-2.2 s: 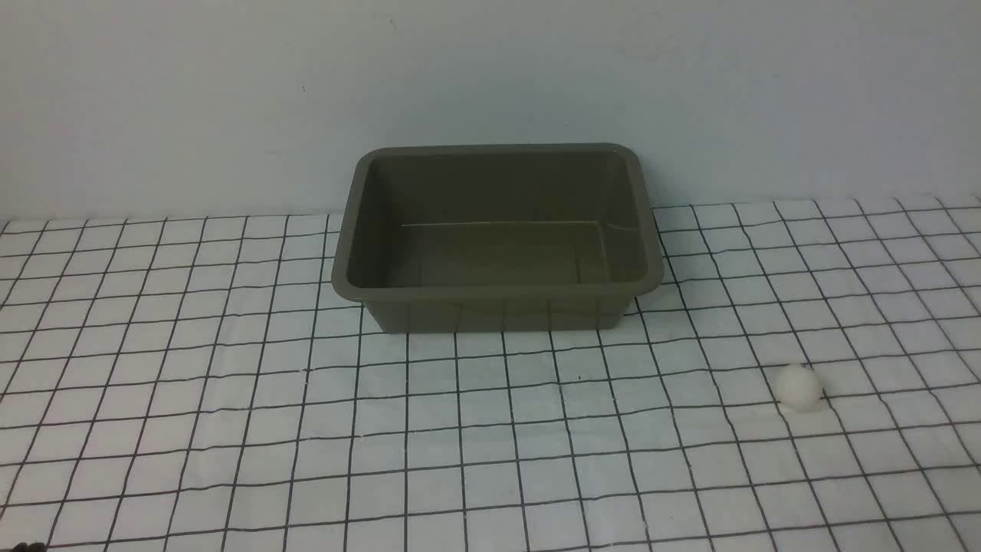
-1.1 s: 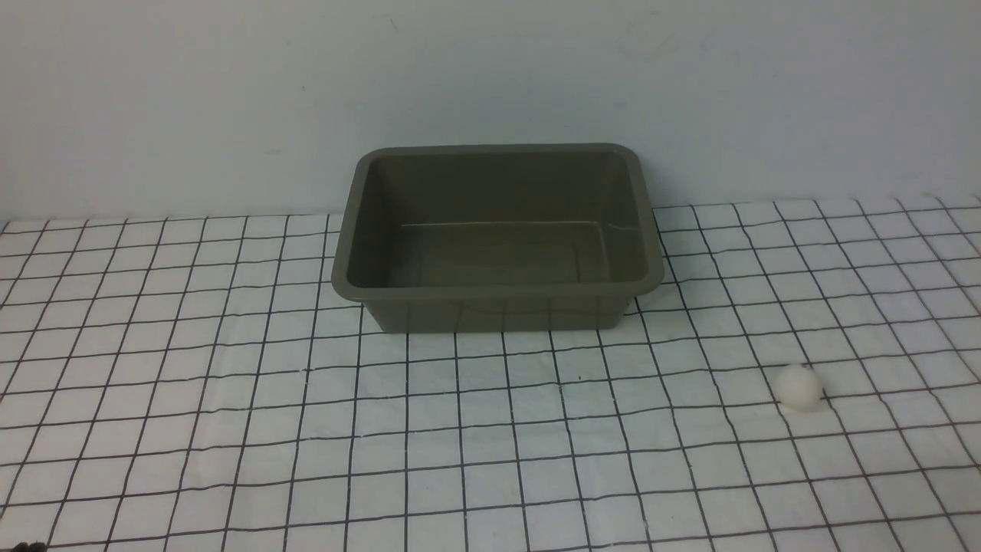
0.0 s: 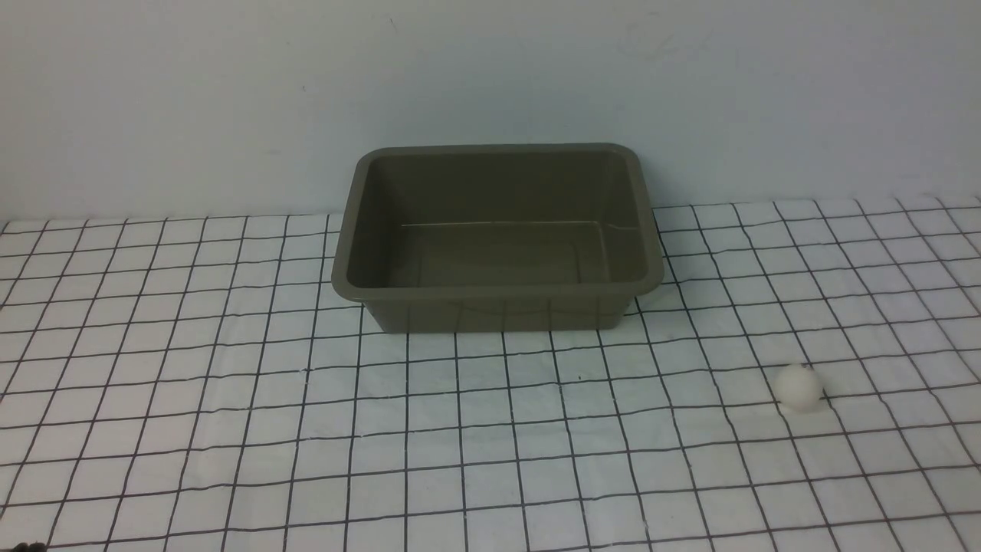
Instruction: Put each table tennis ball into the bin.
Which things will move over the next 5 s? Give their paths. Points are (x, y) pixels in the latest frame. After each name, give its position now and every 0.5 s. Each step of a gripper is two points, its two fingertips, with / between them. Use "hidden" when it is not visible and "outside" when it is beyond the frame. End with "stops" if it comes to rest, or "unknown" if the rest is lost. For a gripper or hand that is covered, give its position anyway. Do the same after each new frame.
white table tennis ball: (799, 388) (799, 388) (799, 388) (799, 388) (799, 388) (799, 388) (799, 388) (799, 388) (799, 388) (806, 388) (786, 304)
robot's right gripper: outside outside outside outside (833, 370)/(833, 370) (842, 305)/(842, 305) (801, 293)/(814, 291) (788, 342)/(835, 330) (774, 371)/(821, 357) (773, 386)/(819, 375) (776, 394)/(815, 385)

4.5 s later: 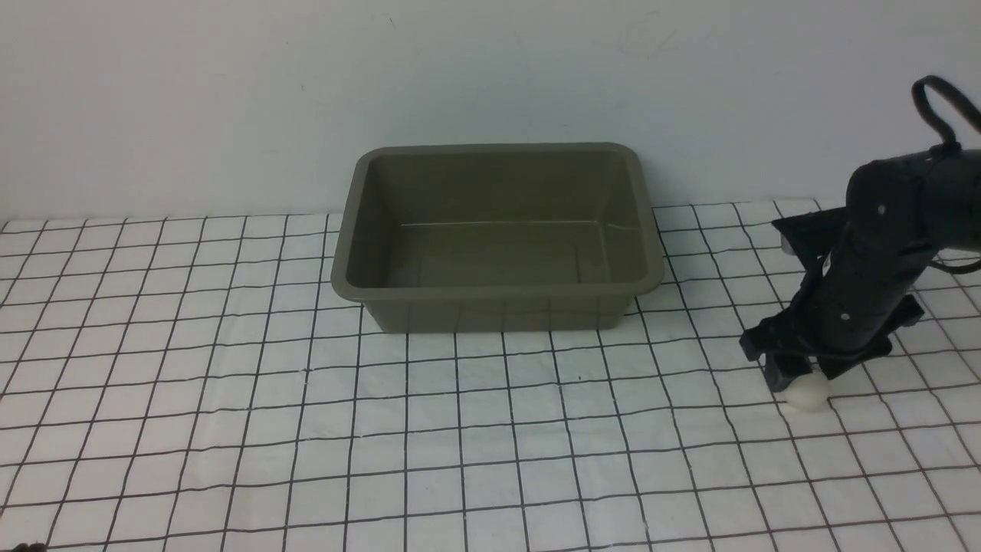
white table tennis ball: (806, 388) (786, 304) (765, 219) (663, 192) (595, 238) (584, 265) (590, 289) hidden hidden hidden hidden
robot's right gripper: (773, 386)/(819, 375) (776, 394)/(815, 385) (785, 337)/(826, 327) (616, 166)/(656, 159) (567, 253)/(602, 245) (560, 246)/(595, 237) (557, 245)/(597, 234) (621, 58)/(664, 47) outside (957, 188)/(957, 188) (921, 435)/(921, 435)

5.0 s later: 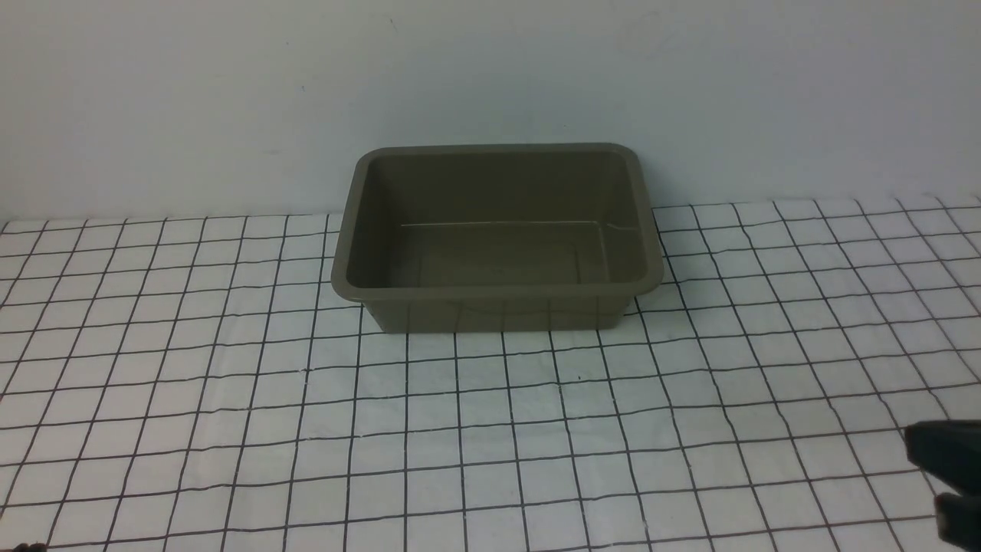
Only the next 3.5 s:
robot's right gripper: (921, 439)/(921, 439) (917, 499)/(917, 499) outside outside outside stops

